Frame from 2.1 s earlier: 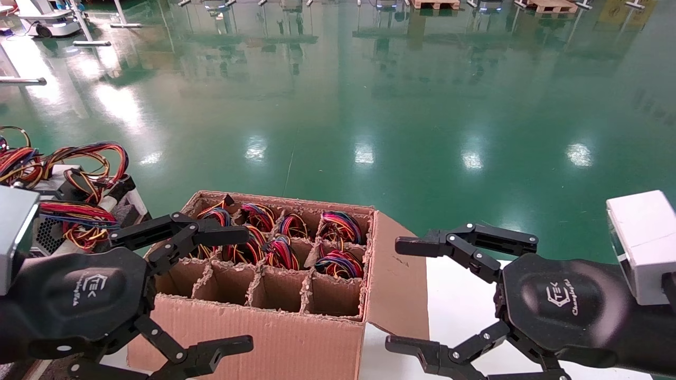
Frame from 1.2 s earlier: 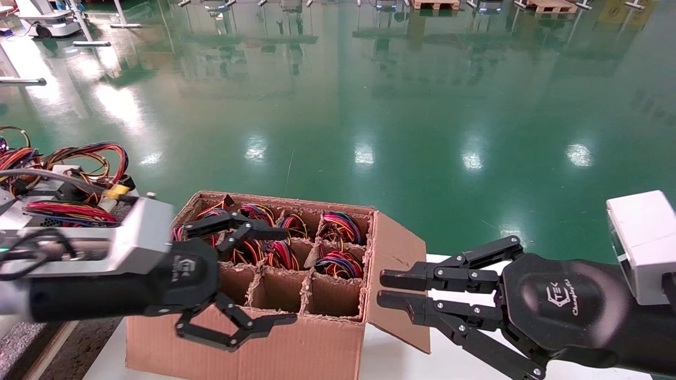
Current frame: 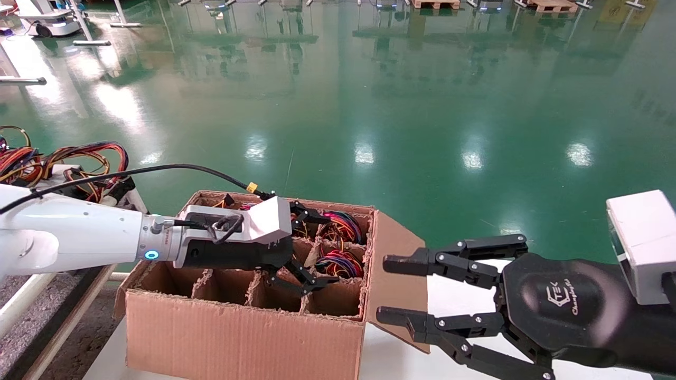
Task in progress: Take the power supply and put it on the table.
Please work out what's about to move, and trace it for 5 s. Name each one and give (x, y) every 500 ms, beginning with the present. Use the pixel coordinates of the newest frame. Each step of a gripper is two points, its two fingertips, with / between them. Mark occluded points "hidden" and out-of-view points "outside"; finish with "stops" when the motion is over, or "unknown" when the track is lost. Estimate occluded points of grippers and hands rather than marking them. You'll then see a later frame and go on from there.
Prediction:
grey power supply with coloured cables: (338, 281) (338, 281) (338, 281) (338, 281) (339, 267) (339, 253) (309, 174) (229, 89) (110, 47) (29, 62) hidden
robot's left gripper: (345, 266)/(339, 219) (339, 254)/(331, 214) (340, 242)/(333, 215) (347, 247)/(345, 237) (350, 240)/(349, 237) (339, 170)/(338, 168) (292, 61)/(291, 58) outside outside outside outside
robot's right gripper: (432, 287)/(432, 261) (440, 306)/(438, 247) (450, 322)/(446, 237) stops

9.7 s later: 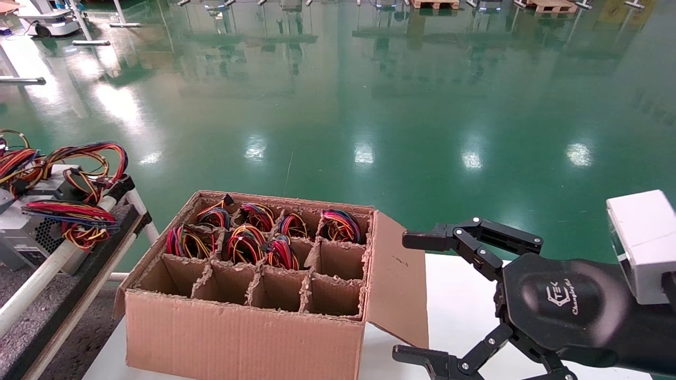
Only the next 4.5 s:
robot's left gripper: outside outside outside outside outside outside outside outside outside (191, 56)/(150, 12)

